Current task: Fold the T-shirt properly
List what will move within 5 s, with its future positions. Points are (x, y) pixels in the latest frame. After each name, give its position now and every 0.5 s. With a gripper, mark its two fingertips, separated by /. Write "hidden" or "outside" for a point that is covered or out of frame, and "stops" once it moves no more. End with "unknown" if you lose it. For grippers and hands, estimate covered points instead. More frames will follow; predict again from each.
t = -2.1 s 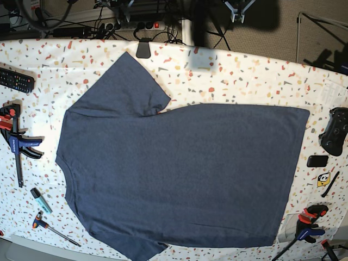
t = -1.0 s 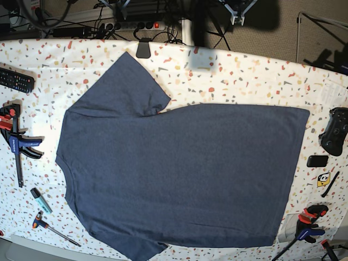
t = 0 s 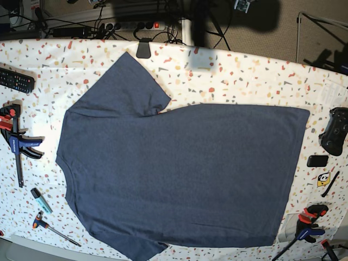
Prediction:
robot's left gripper: (243, 5)/(237, 3) (273, 29)/(268, 25) (291, 75)/(285, 68) (290, 104)/(287, 93) (314, 115)/(310, 104) (296, 115)/(292, 104) (299, 116)/(296, 106) (293, 122)/(290, 112) (292, 118)/(291, 117) (291, 117)/(291, 116) (288, 118)/(288, 117)
robot's right gripper: outside outside (85, 26)/(79, 32) (90, 31)/(75, 45) (89, 43)/(73, 57) (88, 44)/(72, 58) (87, 43)/(71, 56) (87, 43)/(71, 56) (87, 43)/(71, 56) (91, 45)/(80, 61) (97, 63)/(91, 78)

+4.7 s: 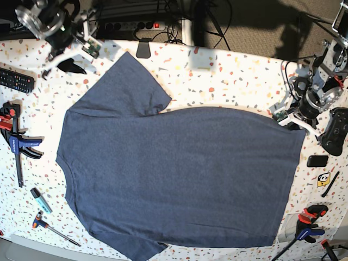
dark blue T-shirt: (172, 167) (172, 167) (172, 168) (172, 168) (172, 163) (174, 142) (182, 129) (179, 131) (179, 141) (178, 150) (177, 150)
robot's left gripper: (289, 117)/(289, 117) (288, 118)/(288, 117) (289, 118)/(289, 117) (287, 117)/(287, 117) (283, 106)/(283, 105) (304, 89)/(304, 89) (313, 64)/(313, 64) (317, 91)/(316, 91) (305, 108)/(304, 108) (307, 118)/(306, 118) (304, 125)/(304, 124)
robot's right gripper: (101, 54)/(92, 70) (95, 69)/(89, 84) (109, 84)/(105, 99) (113, 89)/(112, 90) (89, 98)/(89, 99) (91, 63)/(91, 63) (100, 31)/(100, 32) (92, 63)/(92, 63) (94, 105)/(94, 105) (89, 117)/(88, 117) (100, 117)/(100, 117)

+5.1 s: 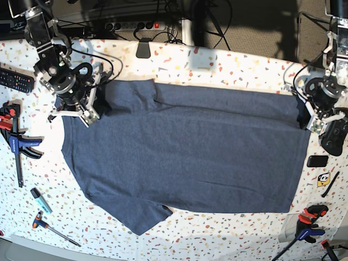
dark blue T-shirt: (177, 150) (177, 150) (177, 150) (177, 150) (178, 146) (179, 131) (180, 120) stops
robot's left gripper: (305, 127)/(304, 127) (320, 125)/(310, 119) (311, 131)/(311, 131) (294, 119)/(294, 119) (286, 104)/(286, 104) (287, 80)/(286, 80) (294, 78)/(293, 78) (318, 119)/(316, 119) (309, 168)/(300, 168) (300, 186)/(292, 186) (302, 182)/(293, 182)
robot's right gripper: (101, 117)/(101, 117) (96, 114)/(86, 122) (97, 123)/(97, 123) (99, 120)/(99, 120) (98, 95)/(98, 96) (103, 64)/(102, 64) (101, 64)/(101, 64) (80, 94)/(80, 94) (82, 107)/(72, 110) (80, 101)/(70, 104) (79, 95)/(69, 98)

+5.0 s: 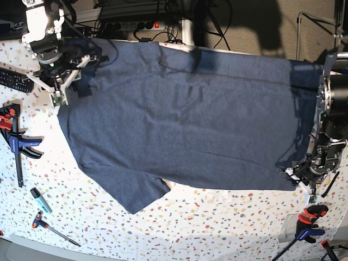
robot's left gripper: (302, 182)/(293, 182) (302, 172)/(293, 172) (290, 170)/(287, 170) (291, 173)/(287, 173) (310, 179)/(298, 179) (303, 169)/(291, 169) (289, 166)/(288, 166) stops
robot's right gripper: (79, 95)/(69, 98) (78, 92)/(69, 95) (78, 92)/(69, 95) (79, 95)/(69, 98) (79, 95)/(69, 98) (80, 88)/(71, 91) (80, 91)/(71, 94) (81, 135)/(60, 139) (81, 172)/(64, 172) (86, 169)/(71, 169) (86, 172)/(85, 172)

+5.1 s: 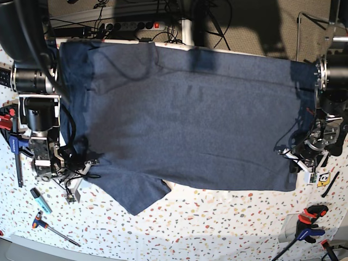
dark blue T-shirt: (181, 120) (181, 122) (183, 114) (186, 107) (183, 98) stops
robot's left gripper: (290, 168)/(289, 168) (296, 180)/(296, 180) (310, 170)/(310, 170) (316, 155)/(315, 155) (318, 124)/(317, 124) (324, 121)/(311, 118) (325, 124)/(311, 121) stops
robot's right gripper: (86, 175)/(85, 175) (93, 183)/(92, 183) (92, 164)/(92, 164) (70, 143)/(70, 143) (66, 115)/(65, 115) (76, 103)/(60, 110) (84, 148)/(68, 151) (125, 161)/(110, 165) (126, 154)/(117, 156) (132, 159)/(131, 159) (178, 96)/(177, 97)

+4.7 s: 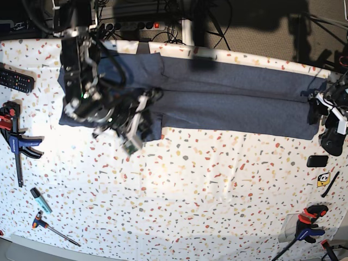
dark blue T-shirt: (182, 96) (183, 95) (184, 95) (184, 95) (184, 95) (185, 95) (184, 95) (176, 94) (161, 93) (159, 92) (158, 92)
robot's left gripper: (325, 125)/(311, 122) (325, 125)/(311, 122) (325, 125)/(311, 122) (337, 122)/(324, 122) (320, 109)/(308, 109) (311, 111)/(309, 111) (314, 123)/(312, 123) (265, 104)/(262, 104) (211, 101)/(208, 100) (195, 105)/(187, 102) (194, 115)/(180, 106)
robot's right gripper: (153, 130)/(152, 131) (176, 91)/(175, 92) (185, 79)/(176, 89) (193, 85)/(181, 99) (193, 84)/(181, 98) (192, 84)/(180, 98) (191, 85)/(179, 99) (177, 96)/(163, 109) (146, 108)/(132, 118) (134, 110)/(120, 119) (133, 105)/(119, 114)

